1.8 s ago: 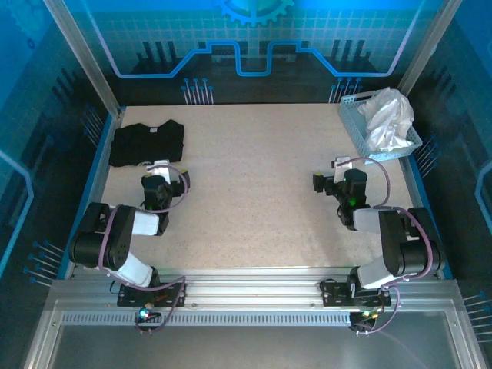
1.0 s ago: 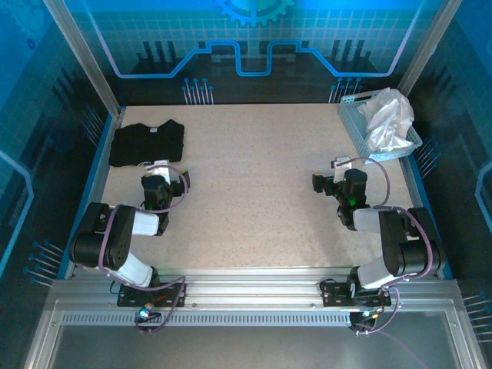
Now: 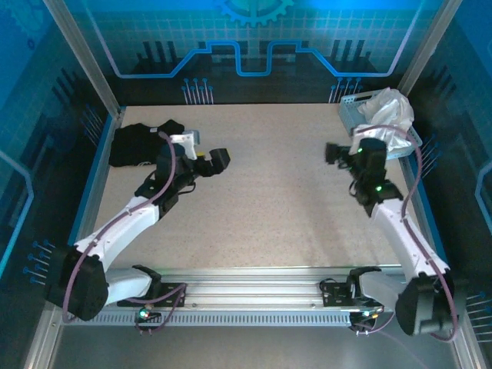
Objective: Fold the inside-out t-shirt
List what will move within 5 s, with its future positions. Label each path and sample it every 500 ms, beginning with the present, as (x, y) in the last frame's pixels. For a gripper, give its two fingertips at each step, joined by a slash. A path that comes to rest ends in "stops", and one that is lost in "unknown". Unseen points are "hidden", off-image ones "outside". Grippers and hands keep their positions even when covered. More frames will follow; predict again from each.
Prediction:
white t-shirt: (387, 120) (387, 120) (387, 121) (384, 130) (354, 132) (278, 147) (229, 183) (230, 174) (233, 153) (238, 146) (245, 158)
light blue plastic basket: (379, 126) (379, 126) (379, 126) (376, 134) (374, 139) stops
robot's left gripper: (204, 154)/(226, 151) (220, 164)/(243, 162) (221, 167)/(244, 165) (223, 165)/(246, 165) (216, 166)/(239, 165) (158, 169)/(181, 157) (185, 205)/(210, 199) (184, 211)/(202, 204) (200, 182)/(200, 182) (162, 95)/(162, 95) (158, 126)/(159, 126)
robot's right gripper: (333, 144)/(363, 145) (375, 128)/(400, 136) (377, 132)/(382, 133) (397, 115)/(398, 115) (391, 93)/(391, 93) (257, 113)/(258, 113) (268, 172)/(285, 168) (249, 226)/(260, 221) (258, 177)/(258, 177) (316, 95)/(316, 95) (334, 97)/(334, 97)

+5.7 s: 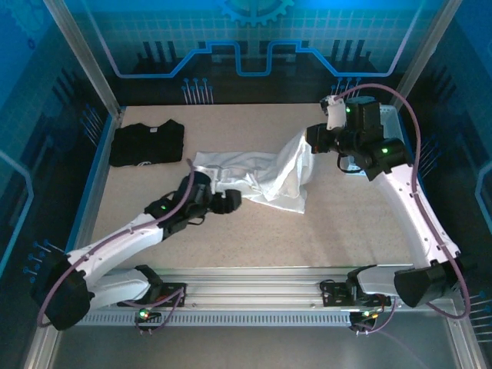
white t-shirt: (256, 176) (257, 175) (257, 175) (258, 173) (262, 168) (248, 121) (250, 152) (242, 76) (249, 147) (252, 170) (252, 170)
robot's left gripper: (219, 193)/(238, 195) (261, 201)/(276, 209) (263, 195)/(274, 199) (271, 185)/(271, 185) (229, 157)/(229, 157) (130, 77)/(131, 77) (158, 68)/(159, 68) (121, 28)/(121, 28) (199, 201)/(199, 201) (214, 203)/(235, 210) (268, 191)/(277, 199)
robot's right gripper: (308, 132)/(308, 132) (315, 124)/(315, 124) (317, 121)/(317, 121) (319, 120)/(319, 120) (320, 110)/(321, 110) (378, 74)/(378, 74) (339, 61)/(339, 61) (361, 20)/(361, 20) (330, 170)/(330, 170) (322, 166)/(322, 166) (321, 167)/(321, 167)

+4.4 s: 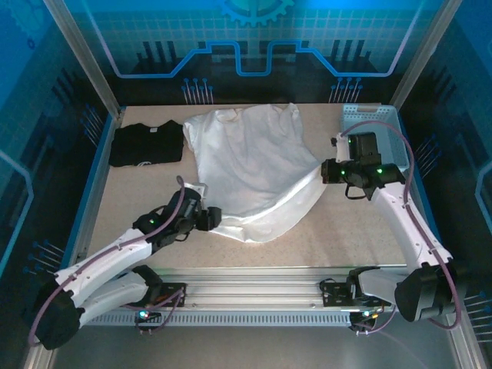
white t-shirt: (252, 170) (252, 170) (253, 170) (251, 169) (253, 175) (257, 189) (251, 181) (248, 173) (249, 172) (253, 180) (258, 188)
robot's left gripper: (201, 210)/(218, 212) (269, 189)/(282, 202) (275, 190)/(276, 190) (263, 176)/(264, 176) (271, 182)/(272, 182) (282, 175)/(282, 176) (281, 138)/(281, 138) (237, 100)/(238, 100) (205, 112)/(205, 112) (204, 146)/(205, 146) (203, 191)/(204, 191)
robot's right gripper: (324, 169)/(324, 169) (320, 167)/(320, 167) (329, 167)/(348, 167) (263, 217)/(274, 204) (253, 200)/(263, 191) (250, 188)/(262, 178) (245, 194)/(261, 181) (251, 190)/(256, 186) (247, 170)/(247, 170) (247, 145)/(247, 145) (257, 129)/(257, 129)

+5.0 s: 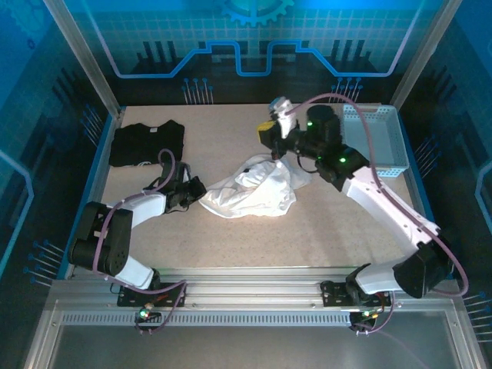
white t-shirt: (258, 188) (256, 188) (257, 175) (258, 170) (257, 173) (257, 170) (261, 178) (264, 184) (259, 179) (258, 171) (263, 179)
robot's left gripper: (203, 191)/(204, 191) (205, 188)/(205, 188) (205, 187)/(205, 187) (209, 207)/(216, 204) (215, 173)/(228, 168) (221, 166)/(221, 166) (212, 191)/(220, 189) (245, 185)/(255, 190) (250, 152)/(250, 152) (228, 122)/(228, 122) (222, 152)/(222, 152)
robot's right gripper: (257, 130)/(257, 130) (236, 192)/(245, 174) (251, 153)/(251, 153) (263, 120)/(263, 120) (258, 132)/(258, 131) (267, 112)/(267, 112) (273, 131)/(273, 131) (274, 137)/(274, 137) (279, 134)/(279, 134) (285, 125)/(285, 125) (284, 131)/(284, 131)

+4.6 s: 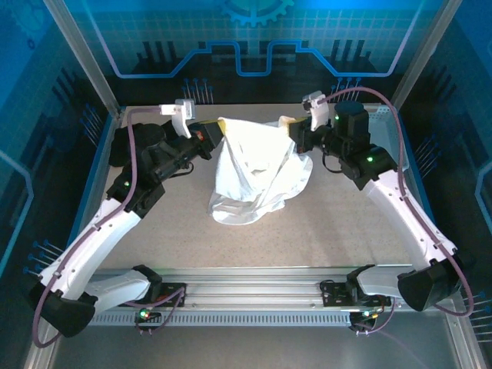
white t-shirt: (258, 169) (264, 181) (270, 193) (275, 203) (273, 202) (271, 202) (270, 202) (268, 201) (266, 200) (263, 189) (258, 167)
robot's left gripper: (223, 122)/(223, 122) (230, 161)/(230, 161) (268, 211)/(275, 217) (247, 200)/(261, 203) (229, 189)/(242, 190) (253, 219)/(266, 225) (267, 225)/(267, 225) (239, 191)/(239, 191) (237, 195)/(237, 195) (214, 158)/(214, 158) (199, 100)/(199, 100)
robot's right gripper: (289, 124)/(289, 124) (285, 132)/(285, 132) (307, 172)/(307, 172) (311, 178)/(311, 178) (290, 170)/(290, 169) (286, 168)/(286, 168) (286, 163)/(286, 163) (277, 171)/(290, 166) (282, 205)/(296, 200) (295, 151)/(295, 151) (313, 117)/(314, 117)

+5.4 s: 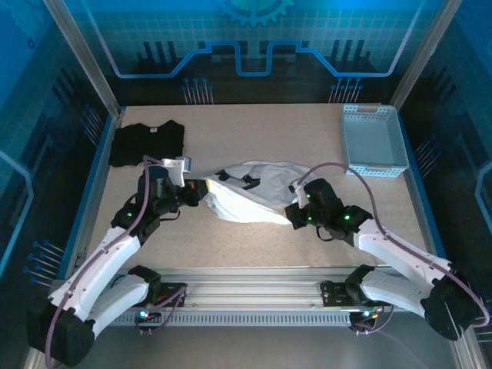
robot's left gripper: (208, 183)/(208, 183) (208, 196)/(208, 196) (202, 210)/(202, 210) (198, 220)/(198, 220) (201, 220)/(201, 220) (211, 228)/(221, 228) (233, 199)/(251, 208) (263, 192)/(264, 192) stops
robot's right gripper: (287, 209)/(289, 208) (266, 204)/(276, 194) (251, 221)/(259, 209) (259, 217)/(268, 206) (268, 210)/(268, 210) (272, 177)/(272, 177) (271, 183)/(271, 183) (295, 186)/(296, 186) (276, 208)/(286, 199) (268, 215)/(272, 211) (268, 211)/(275, 204)

